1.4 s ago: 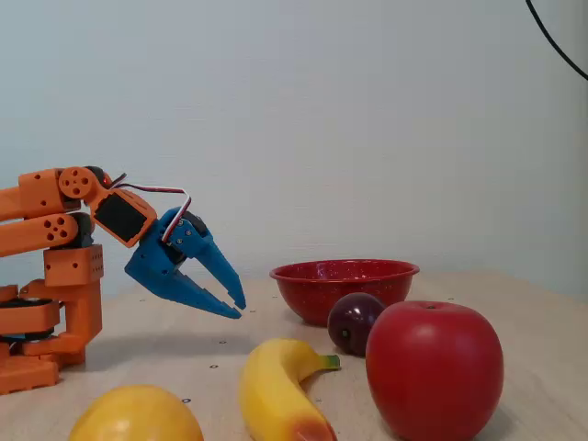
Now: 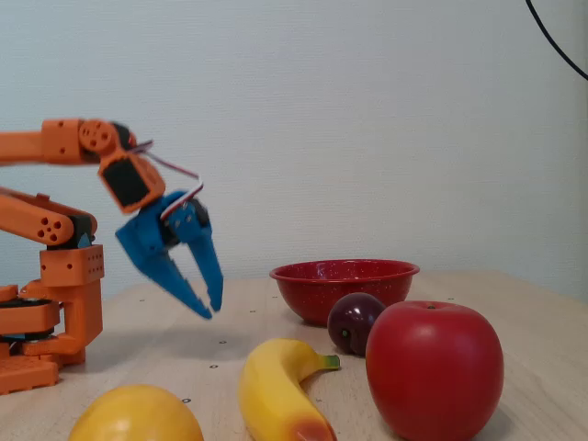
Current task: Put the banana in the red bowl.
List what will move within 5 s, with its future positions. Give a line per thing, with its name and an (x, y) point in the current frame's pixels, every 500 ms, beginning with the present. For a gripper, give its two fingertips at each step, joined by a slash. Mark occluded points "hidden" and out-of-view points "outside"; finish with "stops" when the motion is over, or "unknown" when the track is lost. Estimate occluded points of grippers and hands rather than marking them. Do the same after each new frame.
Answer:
blue robot gripper: (210, 317)/(217, 310) (209, 306)/(239, 300) (209, 294)/(261, 291) (207, 302)/(291, 287) (203, 337)/(330, 291) (198, 373)/(370, 295) (199, 399)/(396, 302) (207, 408)/(399, 312) (211, 410)/(393, 325) (214, 412)/(383, 348) (216, 415)/(355, 385)

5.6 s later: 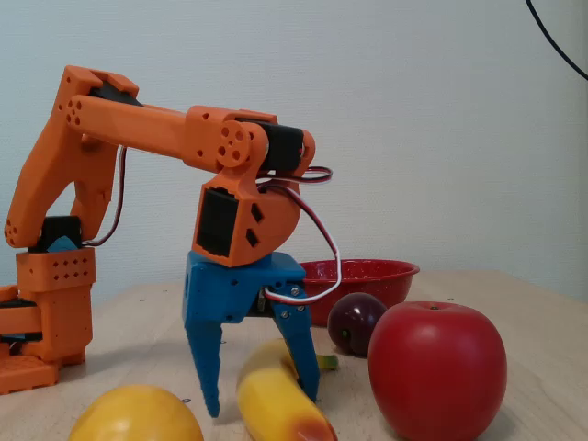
yellow banana: (279, 390) (268, 397) (291, 304) (313, 211) (334, 154) (318, 161) (336, 198) (364, 242) (367, 262) (362, 263) (362, 263)
blue robot gripper: (214, 416)/(312, 400) (212, 412)/(292, 390) (240, 330)/(312, 313) (268, 248)/(331, 237) (300, 196)/(348, 181) (286, 196)/(324, 183) (290, 218)/(321, 204) (298, 246)/(323, 229) (294, 228)/(307, 216) (256, 239)/(260, 229) (249, 294)/(253, 284)

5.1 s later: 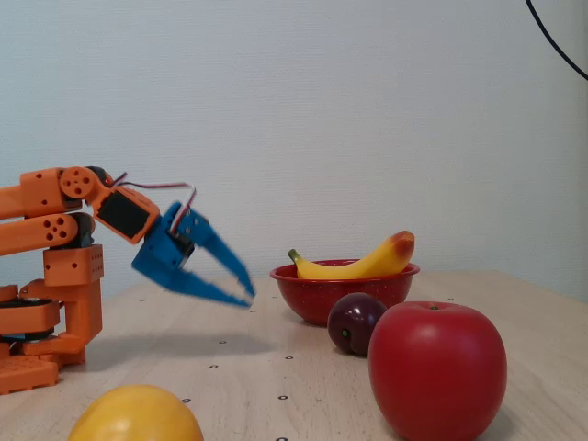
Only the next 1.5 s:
blue robot gripper: (250, 305)/(254, 295) (251, 304)/(254, 295) (239, 319)/(243, 310) (239, 319)/(243, 310)

